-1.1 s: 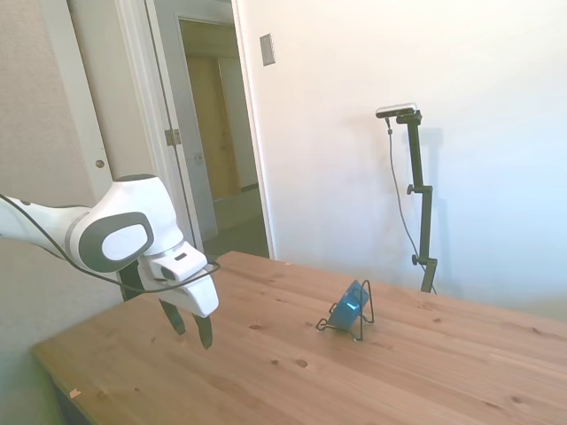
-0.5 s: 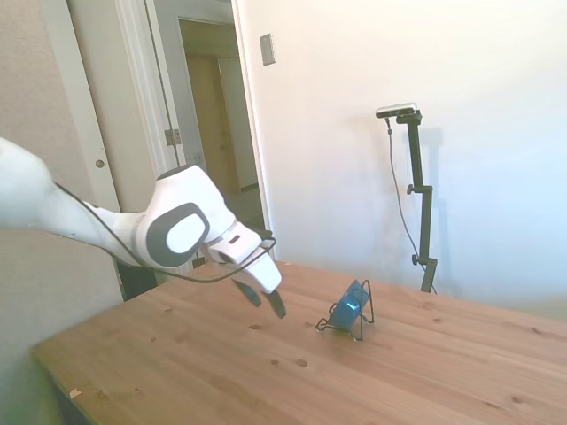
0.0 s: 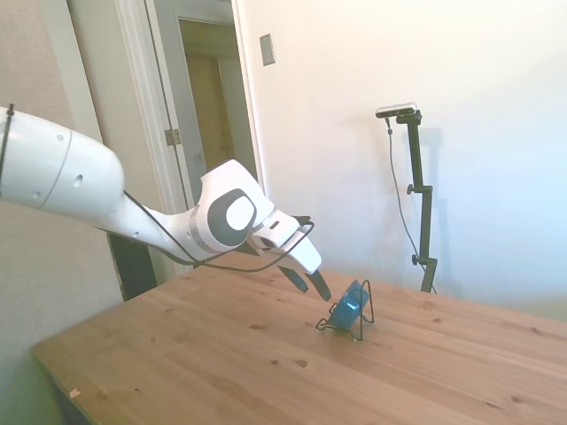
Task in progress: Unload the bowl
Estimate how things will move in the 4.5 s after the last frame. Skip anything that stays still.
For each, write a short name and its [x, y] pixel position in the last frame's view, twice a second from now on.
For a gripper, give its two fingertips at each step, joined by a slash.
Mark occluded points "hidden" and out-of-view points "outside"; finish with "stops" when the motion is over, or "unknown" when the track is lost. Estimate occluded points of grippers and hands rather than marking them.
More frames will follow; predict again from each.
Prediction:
blue bowl: [349, 305] [349, 305] [349, 305] [349, 305] [349, 305] [349, 305] [320, 291] [278, 297] [239, 322] [239, 332]
gripper: [326, 296]/[306, 289] [352, 297]/[334, 290] [357, 304]/[339, 299] [357, 308]/[341, 303] [349, 302]/[342, 301] [349, 301]/[348, 301] [338, 284]/[338, 284] [267, 297]/[267, 297] [248, 323]/[248, 323] [260, 335]/[260, 335]

